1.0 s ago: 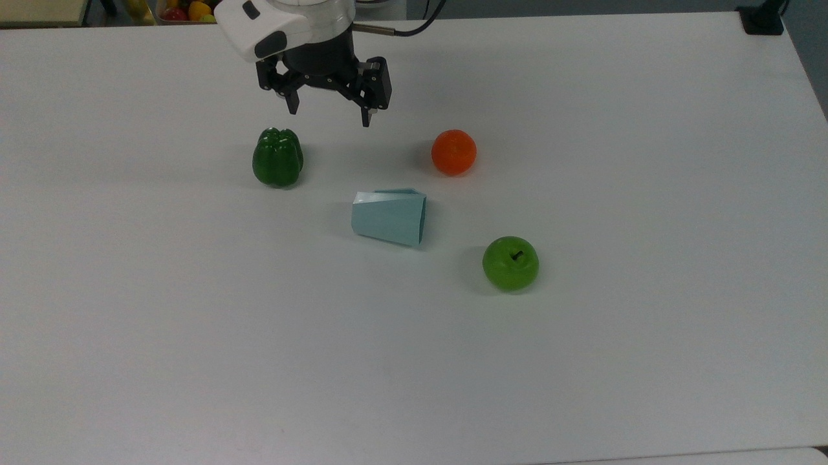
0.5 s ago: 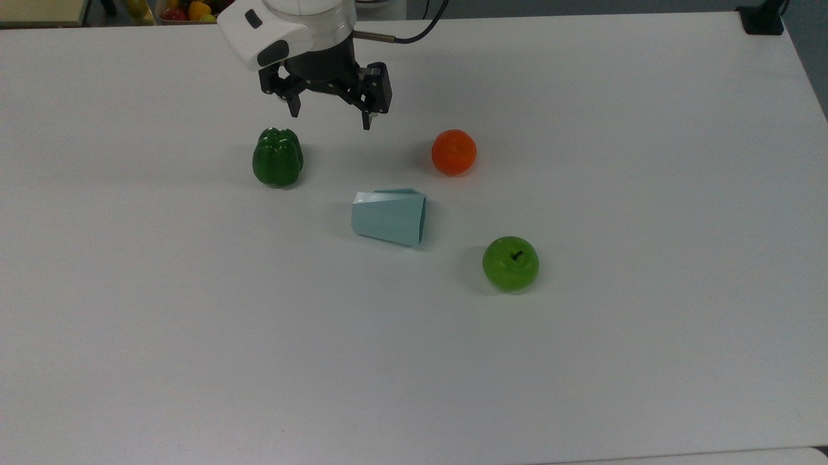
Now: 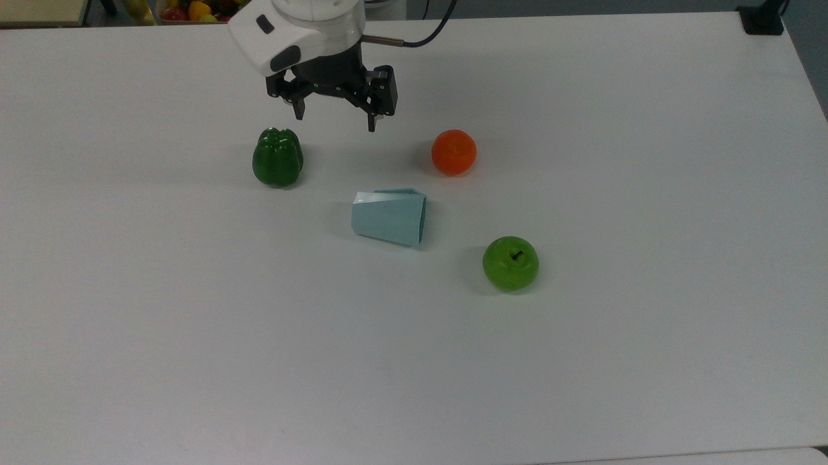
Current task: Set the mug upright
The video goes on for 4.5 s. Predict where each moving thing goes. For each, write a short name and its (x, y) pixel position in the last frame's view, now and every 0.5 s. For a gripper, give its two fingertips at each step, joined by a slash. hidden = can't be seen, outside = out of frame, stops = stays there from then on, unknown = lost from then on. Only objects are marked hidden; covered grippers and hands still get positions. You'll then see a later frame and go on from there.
light blue faceted mug: (389, 217) (389, 217) (389, 217) (387, 217) (373, 216) (397, 213) (405, 209) (399, 211) stops
gripper: (303, 113)/(369, 124) (361, 151)/(419, 158) (396, 189)/(446, 198) (376, 203)/(416, 212) (384, 211)/(393, 213) (385, 206)/(390, 207) (373, 206)/(375, 206) (363, 213)/(384, 214) (349, 213)/(395, 213) (313, 135)/(378, 137)

